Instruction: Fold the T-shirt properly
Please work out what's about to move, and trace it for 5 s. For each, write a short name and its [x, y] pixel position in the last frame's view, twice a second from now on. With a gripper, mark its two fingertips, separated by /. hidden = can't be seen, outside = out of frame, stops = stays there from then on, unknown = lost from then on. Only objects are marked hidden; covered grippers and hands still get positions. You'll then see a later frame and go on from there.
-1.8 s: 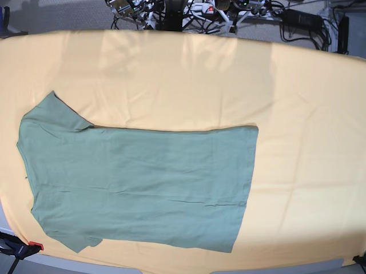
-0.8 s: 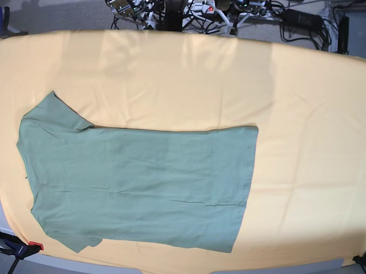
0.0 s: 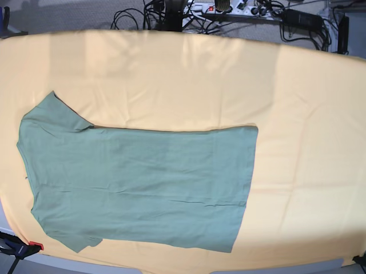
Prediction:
green T-shirt: [134, 182] [134, 182] [134, 182] [134, 182] [134, 182] [134, 182] [134, 182] [133, 182] [134, 178] [136, 170] [139, 139]
robot's left gripper: outside outside outside [273, 51]/[273, 51] [266, 104]/[266, 104] [259, 135]/[255, 116] [241, 152]/[241, 134] [239, 141]/[239, 139] [241, 143]/[241, 142] [248, 134]/[248, 132] [257, 91]/[257, 90]
robot's right gripper: outside outside outside [51, 48]/[50, 48] [70, 102]/[69, 102] [74, 103]/[65, 110] [75, 100]/[57, 113] [71, 101]/[55, 113] [45, 111]/[44, 112] [54, 93]/[53, 94] [55, 56]/[54, 57]

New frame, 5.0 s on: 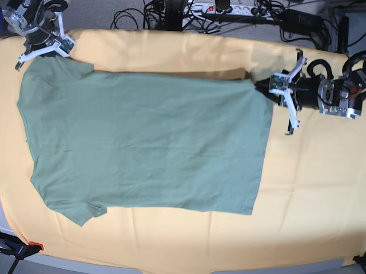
green T-shirt: [139, 139] [143, 119] [145, 112] [145, 122] [145, 131] stops
robot's left gripper: [257, 91]/[257, 90] [267, 74]/[267, 73] [269, 59]/[270, 57] [251, 82]/[251, 80] [254, 113]/[254, 111] [256, 131]/[256, 129] [261, 144]/[259, 121] [269, 120]/[272, 97] [264, 119]/[267, 96] [262, 108]/[265, 85] [265, 113]/[269, 91]
robot's right gripper: [55, 56]/[54, 57] [57, 27]/[56, 29] [54, 42]/[53, 44] [56, 80]/[54, 81] [48, 104]/[46, 105] [48, 108]/[46, 109] [50, 113]/[33, 123] [56, 71]/[44, 87] [29, 76]/[26, 81] [31, 84]/[29, 86] [29, 85]/[27, 87]

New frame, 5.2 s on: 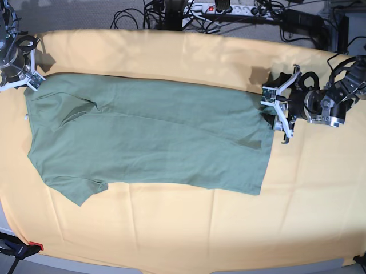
green T-shirt: [144, 133] [144, 133] [143, 134] [145, 117] [146, 99] [147, 92] stops
robot's left gripper: [261, 116]/[265, 94] [263, 107]/[263, 106] [265, 121]/[265, 119] [271, 93]/[272, 92] [277, 71]/[277, 70] [275, 63]/[276, 59] [278, 77]/[283, 54] [286, 102]/[287, 77] [291, 139]/[284, 118] [303, 172]/[293, 167] [266, 157]/[257, 154]
robot's right gripper: [29, 85]/[27, 87] [29, 85]/[27, 87] [33, 78]/[32, 80] [29, 64]/[28, 66] [27, 36]/[26, 38] [24, 36]/[23, 38] [24, 33]/[15, 51] [17, 55]/[5, 73] [6, 80]/outside stops

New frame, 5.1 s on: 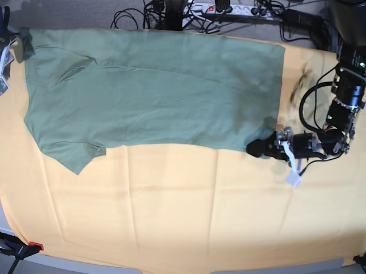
green T-shirt: [149, 91] [149, 91] [149, 91] [149, 91] [149, 91] [149, 107] [150, 122] [149, 130] [148, 132] [146, 125] [145, 118]
robot's left gripper: [258, 151]/[250, 149] [250, 141]/[250, 141] [250, 141]/[250, 141] [250, 141]/[250, 141] [250, 141]/[250, 141] [252, 155]/[252, 155] [250, 186]/[249, 186] [248, 191]/[247, 191] [241, 174]/[241, 174] [243, 149]/[243, 149] [253, 149]/[253, 149]
robot's right gripper: [6, 80]/outside [0, 108]/outside [2, 141]/outside [41, 156]/[31, 153] [56, 154]/[47, 150] [49, 159]/[48, 159] [43, 179]/[41, 179] [47, 196]/[44, 196] [61, 182]/[59, 182] [58, 166]/[56, 166] [41, 165]/[39, 165]

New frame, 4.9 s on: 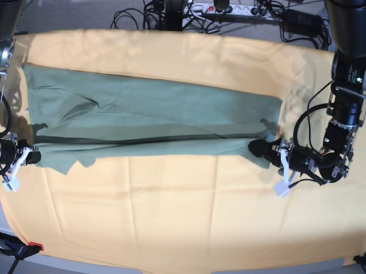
robot's left gripper: [251, 149]/[251, 149] [253, 146]/[253, 146] [251, 147]/[251, 147] [252, 140]/[243, 134] [253, 140]/[244, 135] [253, 140]/[244, 135] [253, 140]/[245, 134] [257, 146]/[248, 141] [264, 166]/[255, 162] [274, 182]/[266, 180] [324, 203]/[318, 205]
robot's right gripper: [40, 165]/[39, 165] [43, 159]/[41, 159] [44, 157]/[42, 157] [50, 177]/[37, 177] [72, 165]/[56, 167] [79, 170]/[78, 170] [72, 170]/[71, 170] [69, 142]/[68, 142] [69, 120]/[68, 120] [53, 123]/[46, 127] [55, 134]/[55, 134]

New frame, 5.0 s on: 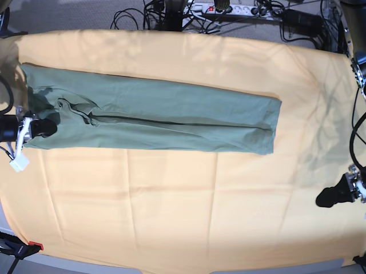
green T-shirt: [146, 114] [148, 115] [149, 116] [149, 116] [149, 117] [149, 119] [150, 121] [142, 121] [122, 120] [116, 119] [116, 118]
robot's left gripper: [324, 203]/[318, 205] [326, 163]/[319, 165] [293, 134]/[287, 137] [276, 130]/[270, 131] [255, 132]/[248, 132] [251, 141]/[250, 141] [266, 151]/[265, 151] [240, 153]/[239, 153] [187, 158]/[186, 157] [163, 143]/[159, 137] [161, 152]/[161, 152]
robot's right gripper: [55, 134]/[55, 134] [66, 120]/[65, 121] [69, 117]/[69, 118] [69, 117]/[69, 118] [69, 118]/[68, 118] [69, 118]/[68, 118] [69, 126]/[69, 126] [69, 125]/[68, 126] [68, 126]/[68, 126] [68, 125]/[67, 125] [68, 129]/[67, 130]

